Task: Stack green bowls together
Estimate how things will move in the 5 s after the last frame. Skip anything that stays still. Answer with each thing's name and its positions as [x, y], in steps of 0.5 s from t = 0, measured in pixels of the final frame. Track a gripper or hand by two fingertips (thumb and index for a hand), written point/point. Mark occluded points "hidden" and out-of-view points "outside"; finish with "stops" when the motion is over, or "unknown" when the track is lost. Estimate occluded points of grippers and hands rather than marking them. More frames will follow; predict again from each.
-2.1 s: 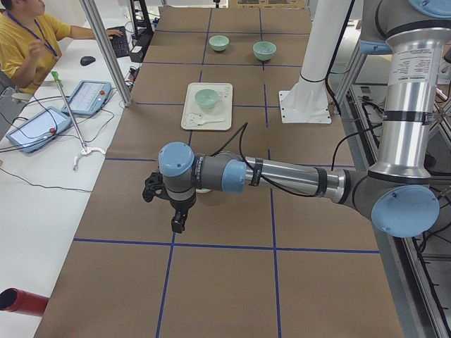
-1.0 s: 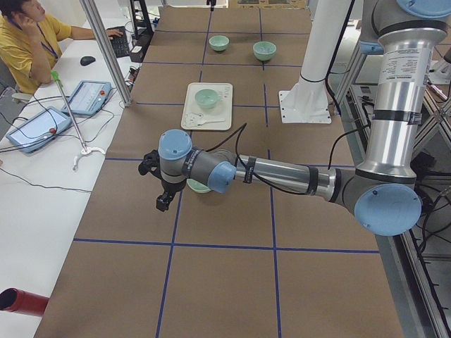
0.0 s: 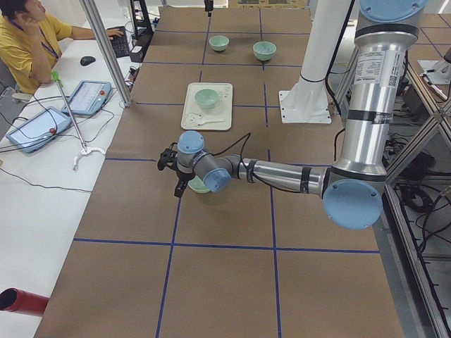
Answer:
green bowl: [200, 183] [200, 183] [199, 180] [189, 144] [182, 113] [196, 102] [206, 95] [206, 98] [206, 100] hidden hidden
left gripper: [177, 197]/[180, 196] [185, 196]/[188, 196] [192, 193]/[195, 193] [184, 157]/[187, 157] [181, 125]/[184, 125] [195, 111]/[198, 111] [206, 101]/[209, 101] [204, 103]/[208, 102] [201, 106]/[205, 104] [182, 128]/[185, 128] [160, 178]/[163, 178]
human hand on the left: [18, 20]/[17, 13] [17, 19]/[16, 13] [16, 19]/[15, 13] [13, 20]/[10, 14] [10, 21]/[6, 15] stops

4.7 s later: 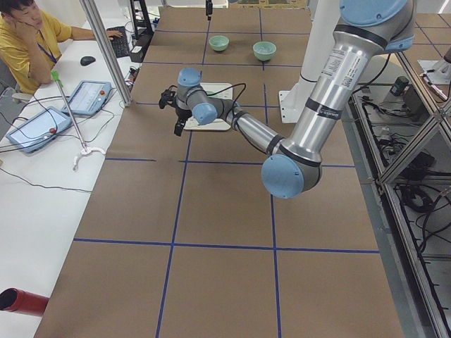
green bowl: [218, 43] [218, 43] [218, 43] [218, 43] [216, 46] [210, 53] [205, 61] [204, 73] [205, 87] [206, 97] [206, 97]
left gripper: [176, 135]/[179, 135] [152, 196]/[156, 196] [145, 222]/[149, 222] [146, 227]/[150, 227] [151, 234]/[155, 234] [161, 244]/[166, 244] [172, 253]/[177, 253] stops
right gripper: [209, 20]/[209, 19] [213, 26]/[213, 25] [215, 32]/[215, 30] [217, 37]/[217, 36] [215, 43]/[215, 41] [210, 49]/[210, 47] [205, 55]/[205, 53] [205, 66]/[205, 64] [207, 80]/[207, 78] [206, 86]/[206, 84] [194, 68]/[194, 66]

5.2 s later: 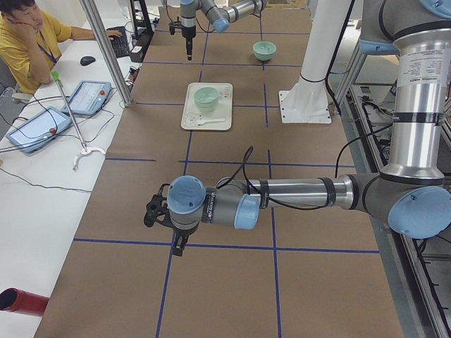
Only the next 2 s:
left gripper: [175, 255]/[180, 256] [181, 249]/[186, 249] [186, 244]/[190, 244] stops
right gripper: [190, 61]/[190, 58] [198, 29]/[198, 28] [205, 9]/[205, 8] [211, 8]/[211, 7] [218, 8]/[218, 7]

